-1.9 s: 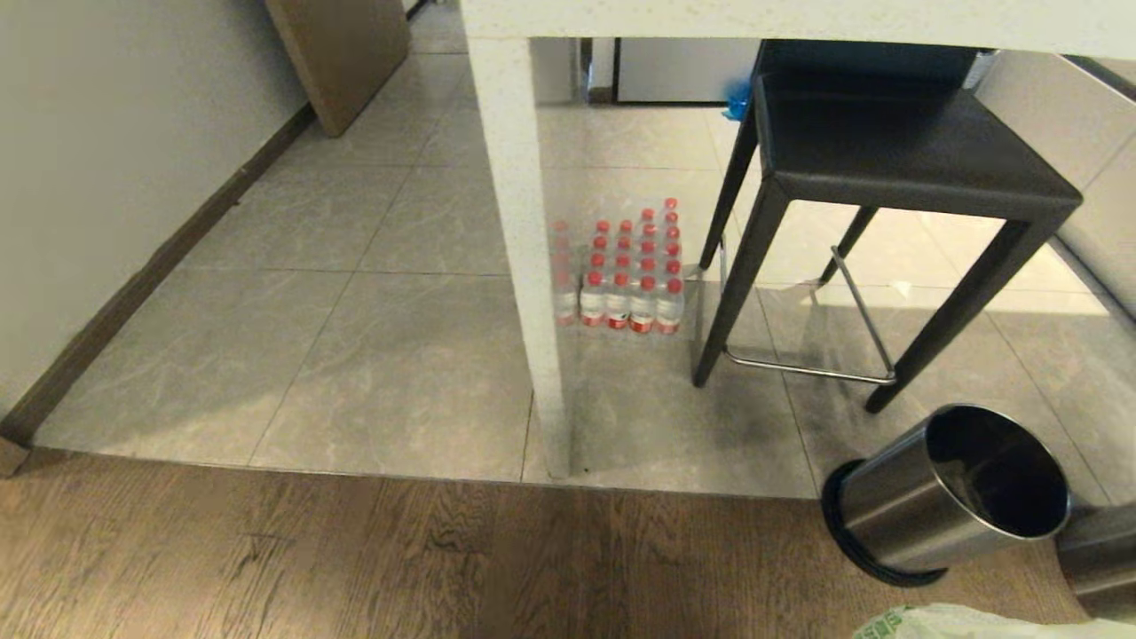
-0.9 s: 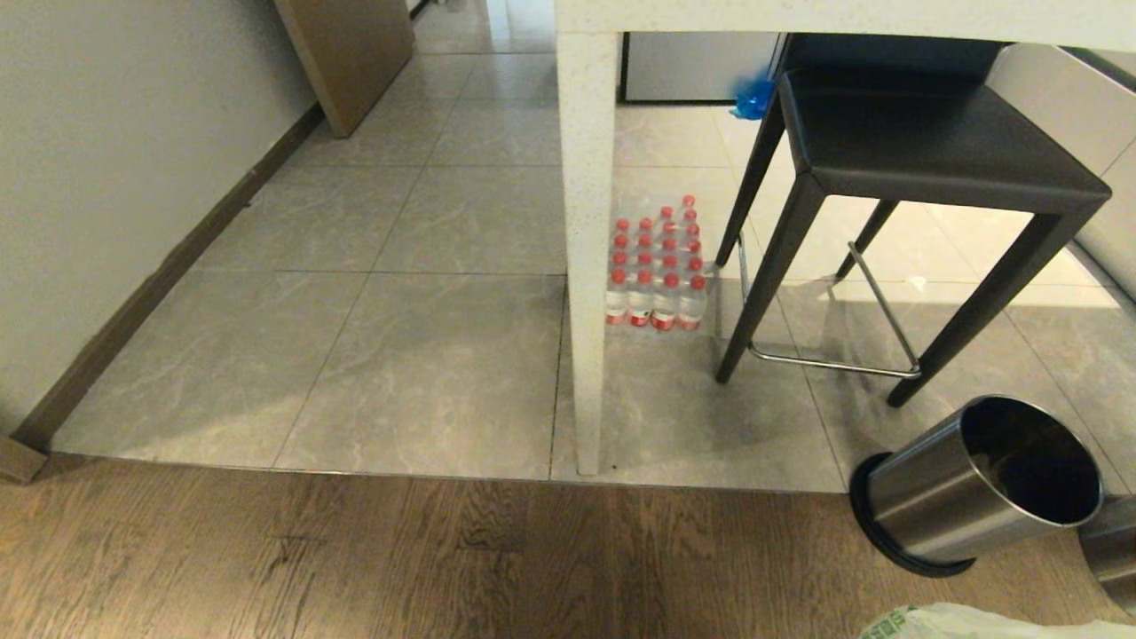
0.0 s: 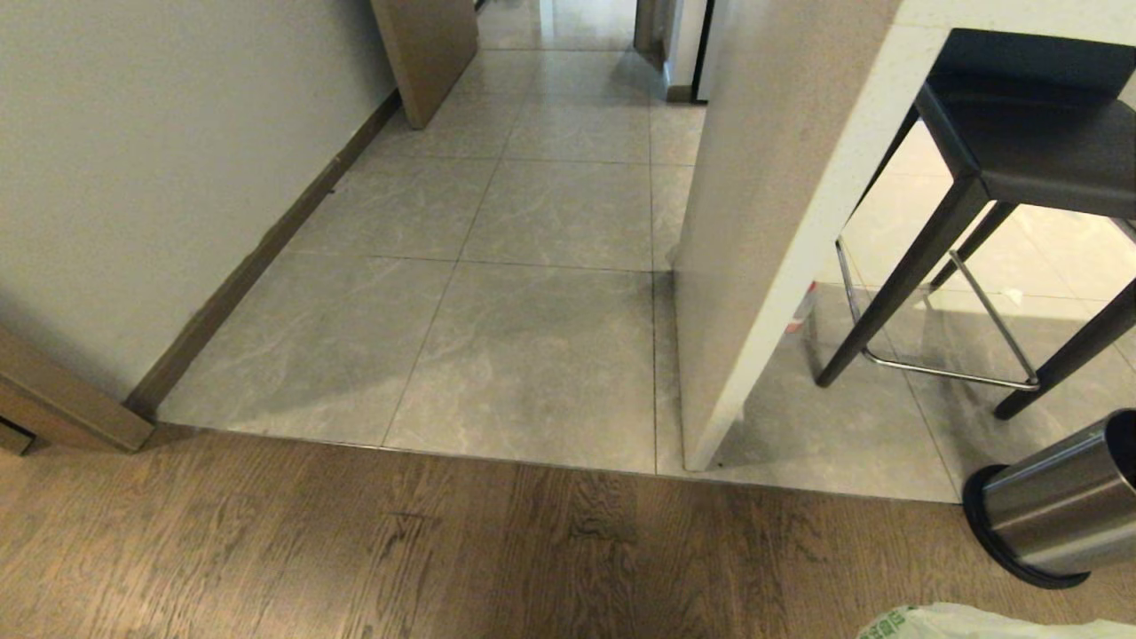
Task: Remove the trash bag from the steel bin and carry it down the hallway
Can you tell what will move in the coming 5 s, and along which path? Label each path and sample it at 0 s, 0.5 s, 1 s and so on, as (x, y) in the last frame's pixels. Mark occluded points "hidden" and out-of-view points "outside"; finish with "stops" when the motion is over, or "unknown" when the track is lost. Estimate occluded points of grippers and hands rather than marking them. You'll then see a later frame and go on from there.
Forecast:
white plastic trash bag with green print: (962, 625) (972, 626) (962, 625) (965, 626) (954, 623) (974, 625) (986, 630) (963, 624) (982, 629) (963, 627) (973, 627)

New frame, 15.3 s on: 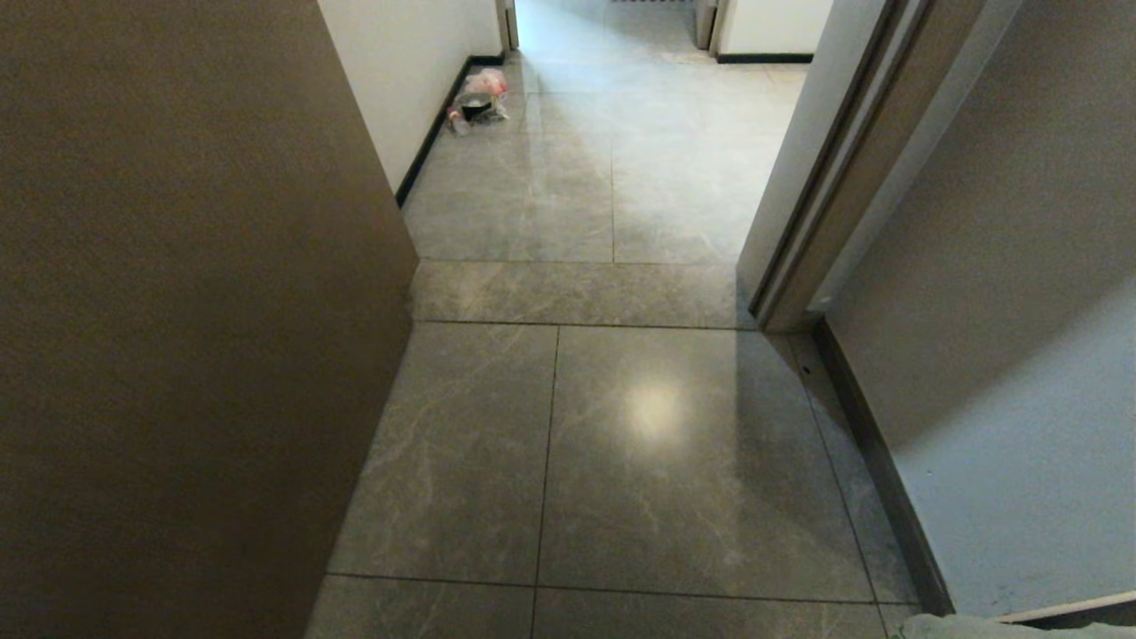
white plastic trash bag with green print: (990, 630) (941, 617) (981, 630) (957, 623) (974, 625) (957, 622) (976, 627) (956, 622) (959, 622) (947, 620) (973, 623)

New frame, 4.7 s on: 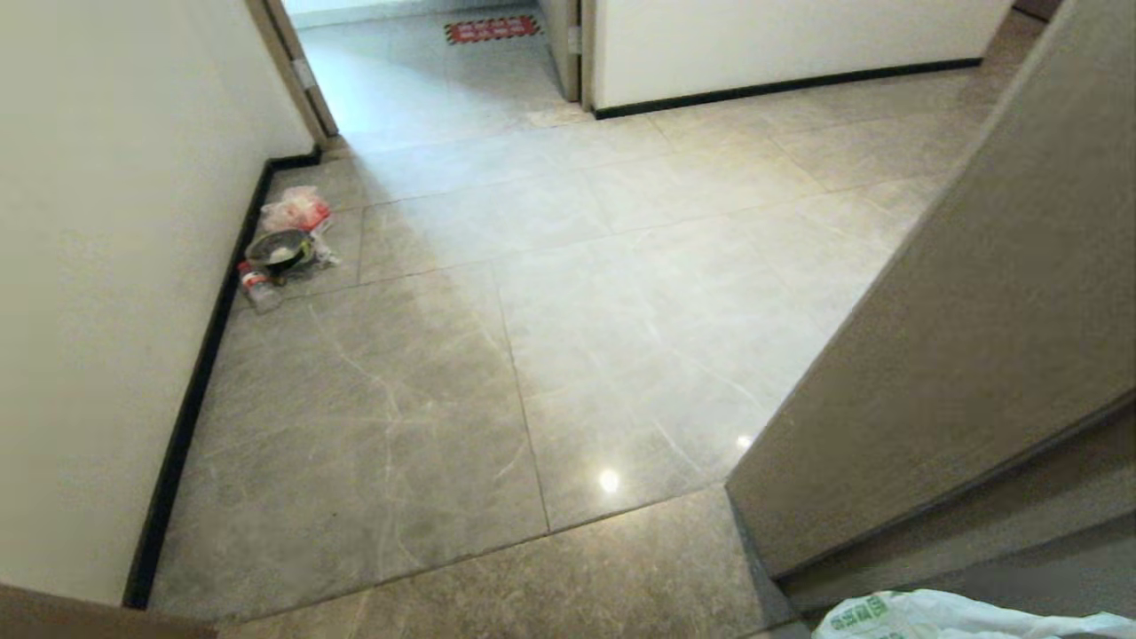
white plastic trash bag with green print: (937, 618) (1004, 628) (941, 611) (961, 614) (996, 631) (952, 620) (981, 628) (965, 622) stops

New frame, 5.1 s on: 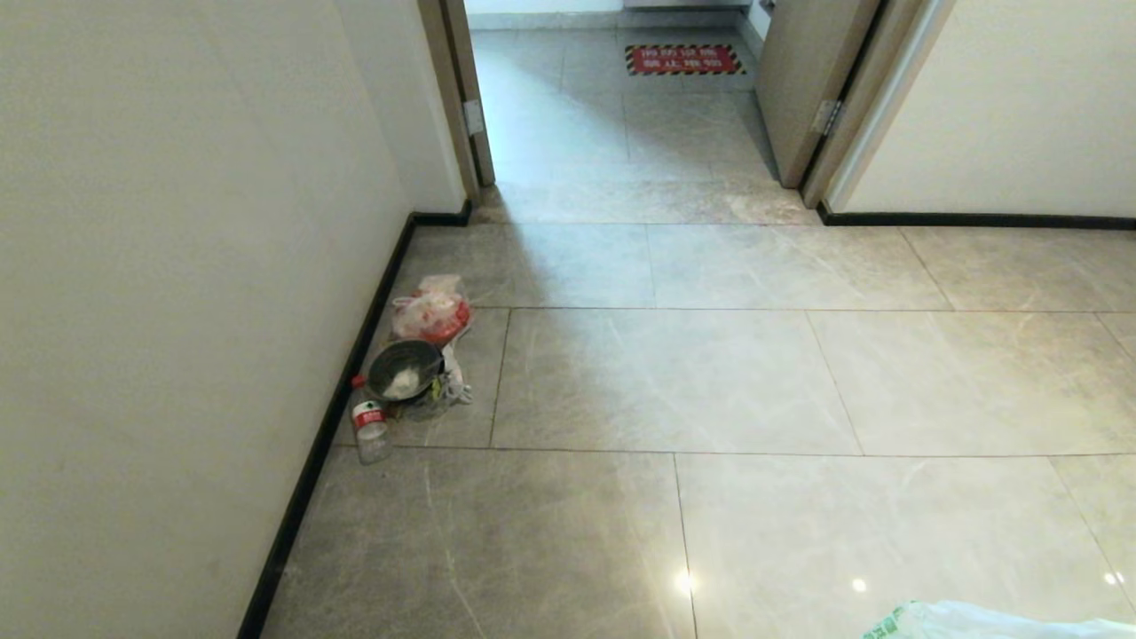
white plastic trash bag with green print: (969, 623) (957, 621) (956, 620) (966, 623) (977, 624) (963, 621) (972, 622) (973, 617) (970, 621) (962, 621) (930, 607)

